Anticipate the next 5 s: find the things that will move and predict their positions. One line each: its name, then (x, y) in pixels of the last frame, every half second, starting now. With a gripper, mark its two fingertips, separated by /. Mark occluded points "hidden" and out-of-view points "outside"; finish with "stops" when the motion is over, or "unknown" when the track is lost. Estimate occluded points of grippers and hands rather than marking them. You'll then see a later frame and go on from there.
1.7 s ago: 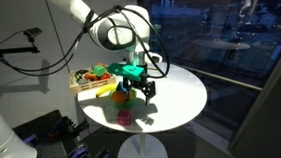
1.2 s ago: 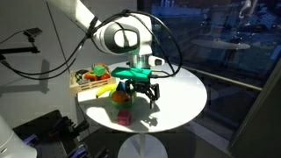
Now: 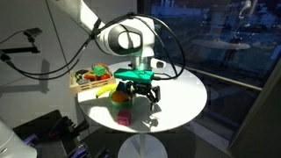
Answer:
pink cube: (124, 118) (124, 118) (124, 118) (124, 118) (124, 118) (124, 118) (124, 118) (123, 117) (123, 114) (122, 110) (122, 106)
gripper: (151, 110)/(134, 105) (147, 114)/(129, 110) (142, 118)/(123, 114) (137, 118)/(118, 115) (133, 118)/(114, 115) (130, 118)/(112, 115) (130, 117)/(115, 115) (129, 117)/(118, 116) (129, 115)/(118, 113) (127, 110)/(116, 109) (126, 106)/(116, 105)

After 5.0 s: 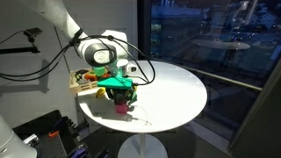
pink cube: (122, 106) (123, 104) (124, 99) (125, 94) (126, 89) (127, 85) (129, 82) (131, 83) (131, 85) (133, 87) (140, 90)
gripper: (126, 106)/(116, 105) (127, 104)/(117, 103) (129, 100)/(119, 98) (130, 94)/(121, 92) (130, 89)/(121, 88) (130, 85)/(121, 84) (132, 82)/(124, 80) (134, 83)/(126, 81) (134, 86)/(126, 85) (133, 86)/(126, 85) (135, 85)/(123, 84)

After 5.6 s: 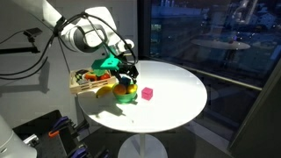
gripper: (135, 83)/(122, 82) (133, 86)/(121, 83) (133, 84)/(122, 80) (135, 84)/(124, 79) (139, 83)/(129, 78) (145, 83)/(135, 78) (148, 85)/(138, 80) (150, 86)/(140, 82) (152, 90)/(141, 86) (154, 93)/(142, 89) (153, 94)/(145, 92)

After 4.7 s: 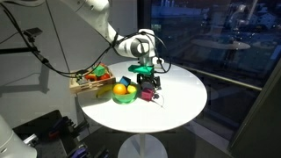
pink cube: (147, 93) (148, 91) (149, 88) (149, 82) (144, 79) (140, 81) (136, 84) (133, 84) stops
gripper: (154, 93)/(143, 90) (153, 93)/(146, 91) (154, 88)/(147, 87) (154, 81)/(147, 80) (150, 78)/(142, 77) (146, 80)/(138, 79) (142, 84)/(134, 83) (138, 83)/(131, 83) stops

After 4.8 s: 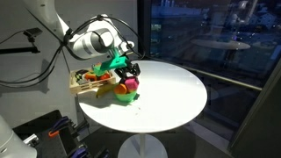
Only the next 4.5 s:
gripper: (137, 81)/(130, 82) (137, 81)/(130, 82) (137, 82)/(129, 83) (137, 83)/(126, 85) (137, 83)/(124, 85) (135, 79)/(123, 80) (128, 79)/(115, 78) (120, 78)/(107, 75) (114, 73)/(100, 70) (113, 65)/(99, 62)

